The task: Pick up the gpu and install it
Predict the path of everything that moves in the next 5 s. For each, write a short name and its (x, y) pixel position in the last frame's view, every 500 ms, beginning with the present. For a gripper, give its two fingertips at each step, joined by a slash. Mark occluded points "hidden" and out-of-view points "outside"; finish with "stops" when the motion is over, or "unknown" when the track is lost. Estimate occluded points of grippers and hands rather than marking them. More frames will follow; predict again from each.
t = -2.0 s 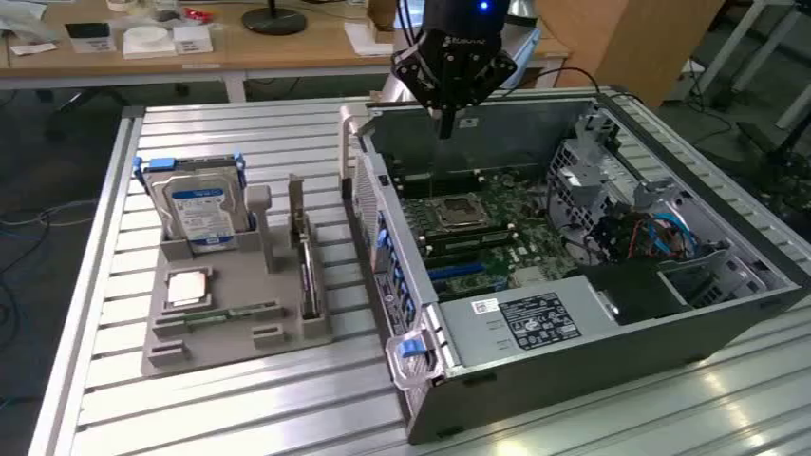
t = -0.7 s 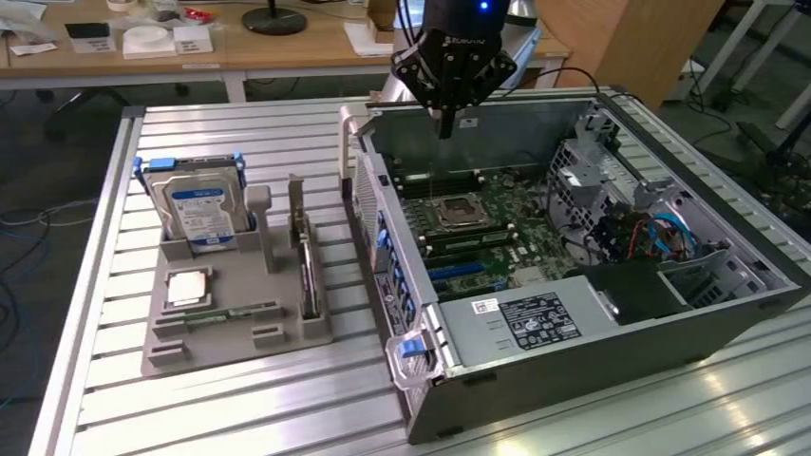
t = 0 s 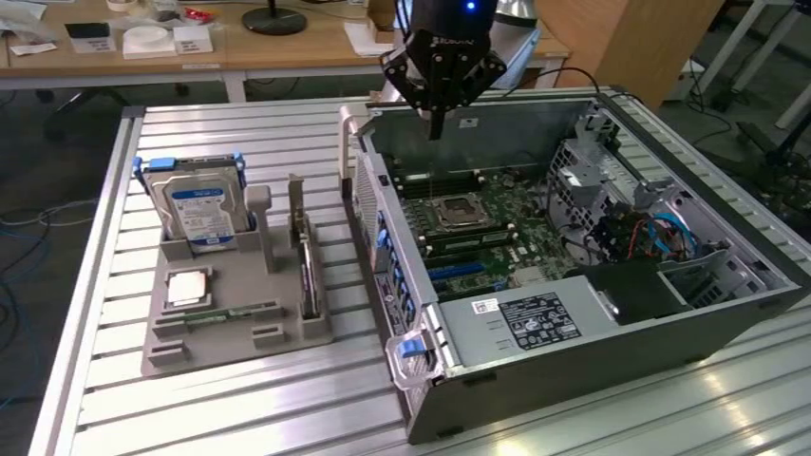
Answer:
gripper: (430, 134)/(430, 134) (412, 136)/(412, 136) (392, 137)/(391, 137) (372, 139)/(371, 139) (352, 141)/(351, 141) (317, 146)/(316, 146) (307, 147)/(307, 147) (307, 148)/(307, 148) (307, 152)/(307, 152) (307, 157)/(307, 157) (307, 165)/(306, 165)

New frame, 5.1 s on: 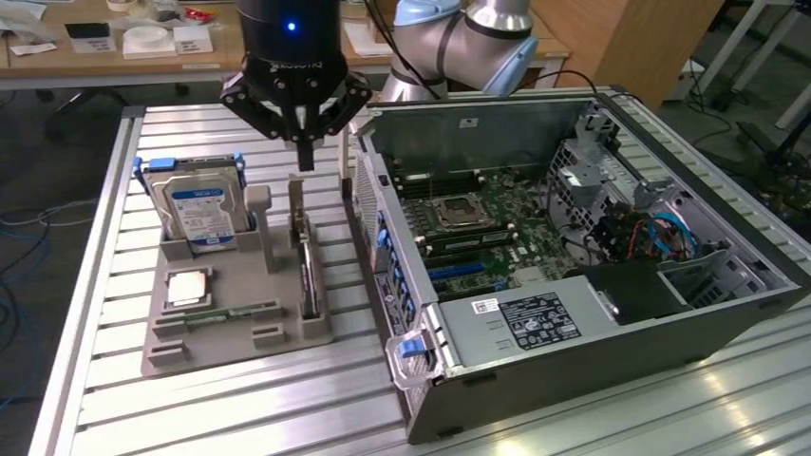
gripper: (307, 167)/(306, 167) (305, 175)/(304, 175) (305, 182)/(304, 182) (299, 187)/(299, 187) (297, 187)/(296, 187) (297, 187)/(296, 188) (297, 187)/(296, 187) (303, 187)/(290, 188) (313, 186)/(280, 188) (316, 186)/(276, 188) (316, 192)/(277, 195)

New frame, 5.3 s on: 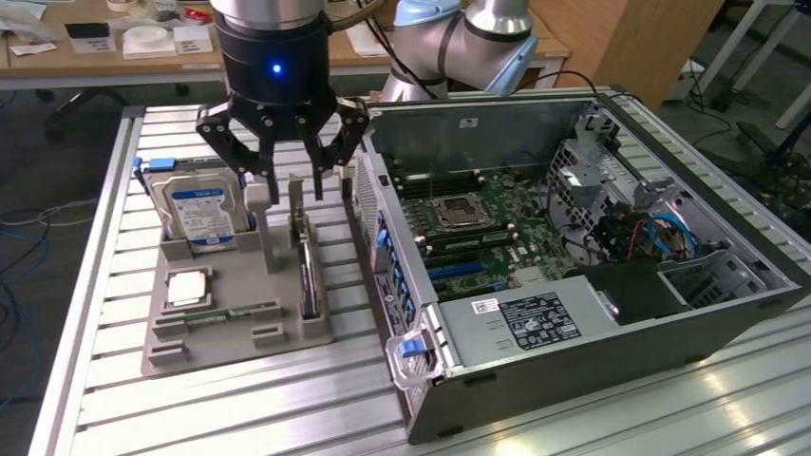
gripper: (317, 196)/(278, 199) (317, 202)/(278, 205) (317, 207)/(279, 211) (317, 210)/(279, 214) (317, 213)/(280, 216) (317, 219)/(281, 222) (318, 225)/(282, 228) (318, 230)/(283, 233) (318, 232)/(283, 236) (319, 235)/(284, 238) (320, 238)/(286, 242)

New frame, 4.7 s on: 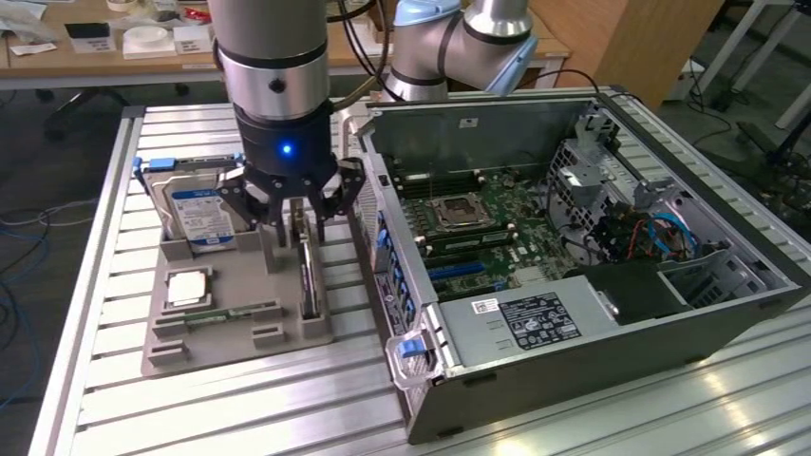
gripper: (320, 237)/(285, 240) (321, 239)/(286, 243) (322, 242)/(289, 246) (323, 246)/(290, 250) (323, 249)/(291, 253) (323, 249)/(291, 253) (320, 251)/(288, 255) (320, 258)/(288, 261) stops

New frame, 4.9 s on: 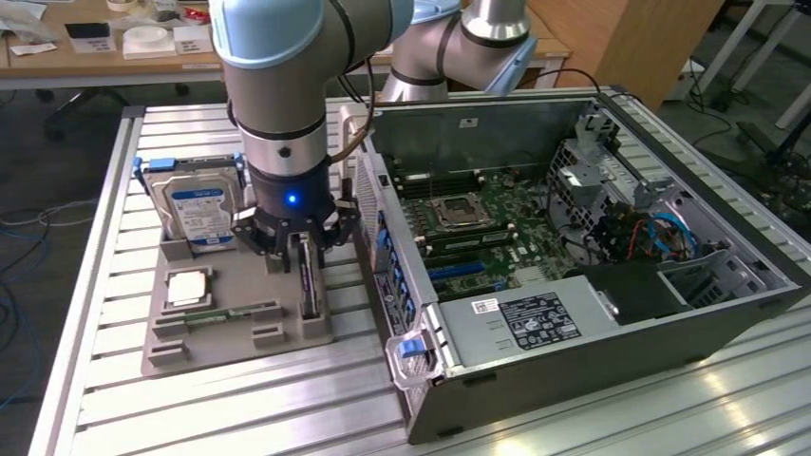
graphics card: (304, 253) (304, 253) (304, 253) (304, 253) (304, 253) (304, 253) (304, 253) (304, 253) (304, 251) (304, 244) (303, 236)
gripper: (320, 262)/(289, 265) (320, 262)/(289, 265) (314, 263)/(295, 265) (314, 263)/(295, 265) (311, 264)/(298, 265) (311, 263)/(298, 265) (311, 263)/(298, 265) (311, 263)/(298, 265) (311, 260)/(298, 262) (310, 250)/(296, 252) (309, 238)/(295, 240)

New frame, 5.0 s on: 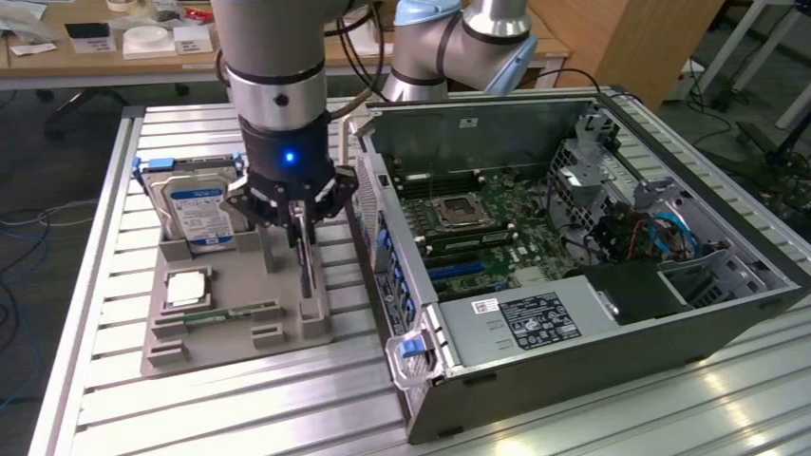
graphics card: (303, 236) (302, 223) (301, 210) (299, 195) (297, 180) (296, 164) (294, 152) (292, 142) (293, 135) (300, 134) (326, 133)
gripper: (309, 238)/(295, 240) (308, 225)/(293, 227) (307, 211)/(291, 213) (305, 197)/(289, 198) (304, 181)/(287, 182) (303, 164)/(285, 165) (301, 147)/(283, 149) (300, 134)/(282, 136) (300, 134)/(282, 135) (309, 133)/(291, 134) (330, 131)/(312, 133)

